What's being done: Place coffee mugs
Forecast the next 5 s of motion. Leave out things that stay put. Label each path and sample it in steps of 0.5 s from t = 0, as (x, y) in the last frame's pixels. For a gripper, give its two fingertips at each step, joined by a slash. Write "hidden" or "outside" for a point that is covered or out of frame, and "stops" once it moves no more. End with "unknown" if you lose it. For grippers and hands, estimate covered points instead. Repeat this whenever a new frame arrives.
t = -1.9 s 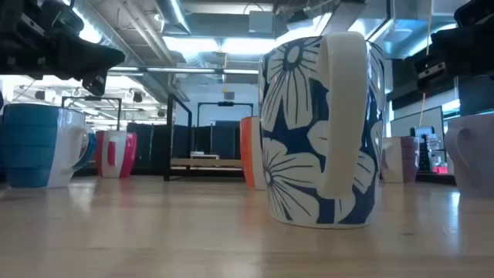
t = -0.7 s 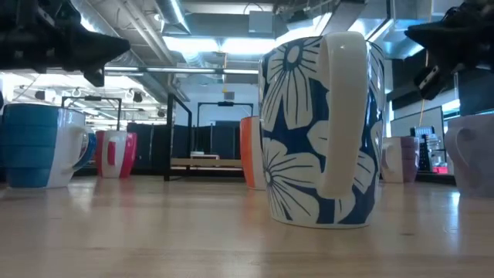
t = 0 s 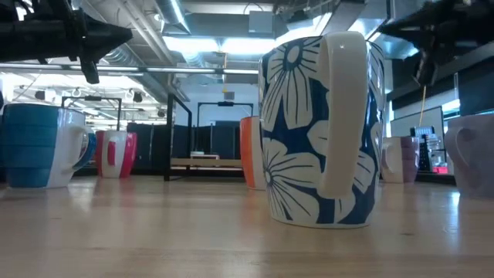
orange and white mug: (269, 153) (269, 153) (269, 153) (269, 153) (269, 153) (269, 152) (269, 150) (271, 105) hidden hidden hidden
robot's left gripper: (133, 34)/(132, 33) (133, 35)/(133, 34) (135, 45)/(135, 44) (135, 48)/(135, 47) (136, 51)/(136, 50) stops
robot's right gripper: (376, 28)/(376, 28) (319, 21)/(319, 21) (275, 50)/(276, 52) (281, 95)/(296, 102) (277, 115)/(295, 122) (282, 133)/(293, 136) (285, 136)/(286, 136) (289, 92)/(289, 92) (301, 72)/(301, 72) (319, 88)/(319, 88) (318, 110)/(319, 110)

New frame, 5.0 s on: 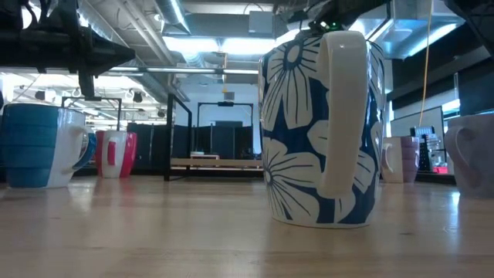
robot's left gripper: (136, 54)/(136, 54) (136, 54)/(136, 53) (136, 54)/(136, 54) (136, 54)/(136, 54) (136, 54)/(136, 54) (136, 54)/(136, 54) (136, 54)/(136, 54) (136, 54)/(136, 53) (135, 46)/(134, 45) (147, 25)/(147, 24) (188, 27)/(188, 26)
robot's right gripper: (318, 110)/(319, 110) (323, 124)/(323, 124) (322, 124)/(322, 124) (321, 125)/(323, 124) (319, 124)/(324, 124) (319, 123)/(324, 123) (312, 114)/(318, 115) (307, 65)/(317, 70) outside/(326, 12) (380, 21)/(385, 32) (459, 65)/(458, 74)

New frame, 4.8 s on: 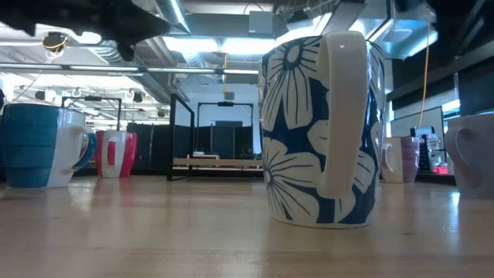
robot's left gripper: (172, 28)/(172, 27) (201, 17)/(201, 16) (208, 29)/(208, 28) (208, 28)/(208, 27) (207, 24)/(207, 23) outside (192, 1)/outside (195, 10)/(194, 9) stops
robot's right gripper: (442, 60)/(444, 67) outside outside outside outside outside (378, 60)/(378, 61) (344, 102)/(344, 102) (334, 121)/(334, 121) (323, 125)/(323, 125) (320, 139)/(319, 139)

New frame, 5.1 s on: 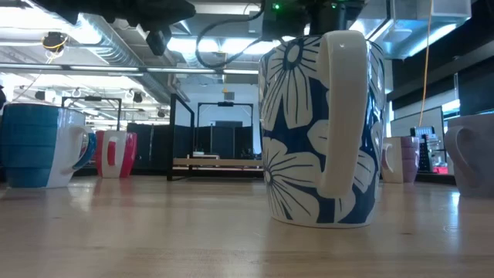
robot's left gripper: (195, 12)/(194, 10) (194, 12)/(194, 11) (190, 20)/(190, 19) (176, 48)/(176, 47) (176, 51)/(176, 50) (175, 42)/(174, 41) (167, 17)/(167, 16) (168, 19)/(167, 19) (171, 30)/(171, 29) (171, 36)/(171, 36) (171, 36)/(171, 36)
robot's right gripper: (317, 136)/(315, 137) (299, 100)/(296, 104) (333, 88)/(334, 93) (331, 120)/(341, 123) (335, 139)/(343, 140) (340, 137)/(340, 137) (307, 72)/(307, 72) (294, 55)/(294, 55) (288, 85)/(288, 85) (288, 124)/(288, 124) (292, 128)/(292, 128)

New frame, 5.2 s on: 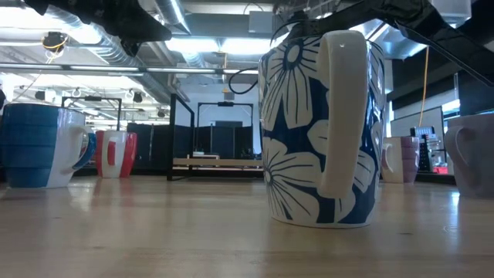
teal and white mug: (46, 145) (46, 145) (46, 145) (46, 145) (46, 145) (46, 145) (46, 145) (46, 145) (46, 145) (49, 145) (82, 120)
robot's left gripper: (172, 36)/(171, 36) (171, 36)/(171, 35) (171, 36)/(171, 35) (171, 36)/(171, 35) (171, 34)/(171, 34) (174, 45)/(172, 36) (153, 60)/(149, 49) (56, 94)/(56, 87) (34, 117)/(40, 114) (46, 135)/(47, 133) (94, 121)/(94, 121)
robot's right gripper: (292, 128)/(292, 128) (292, 128)/(292, 127) (290, 128)/(290, 127) (287, 118)/(288, 117) (278, 83)/(280, 85) (263, 3)/(262, 12) outside/(313, 0) (385, 27)/(380, 42) (388, 32)/(381, 45) (376, 35)/(372, 46) (374, 34)/(370, 45)

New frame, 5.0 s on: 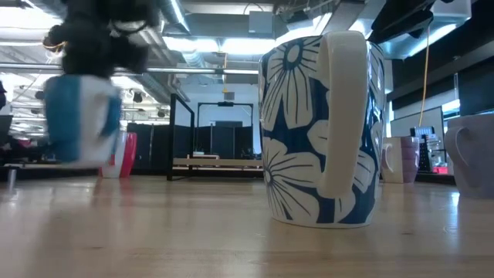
teal and white mug: (82, 120) (149, 92) (165, 111) (176, 142) (180, 148) (181, 148) (182, 148) (197, 125) (220, 86) (235, 88) (240, 113)
robot's left gripper: (94, 121)/(94, 121) (162, 95)/(161, 95) (183, 110)/(182, 110) (195, 134)/(194, 134) (202, 131)/(195, 131) (186, 126)/(182, 123) (189, 140)/(186, 139) (211, 101)/(211, 100) (235, 60)/(235, 60) (235, 84)/(235, 84) (235, 111)/(235, 111)
robot's right gripper: (374, 34)/(370, 45) (377, 35)/(374, 46) (378, 36)/(375, 48) (376, 36)/(374, 47) (375, 35)/(373, 47) (377, 36)/(374, 48) (378, 39)/(376, 50) outside outside outside outside/(397, 2)

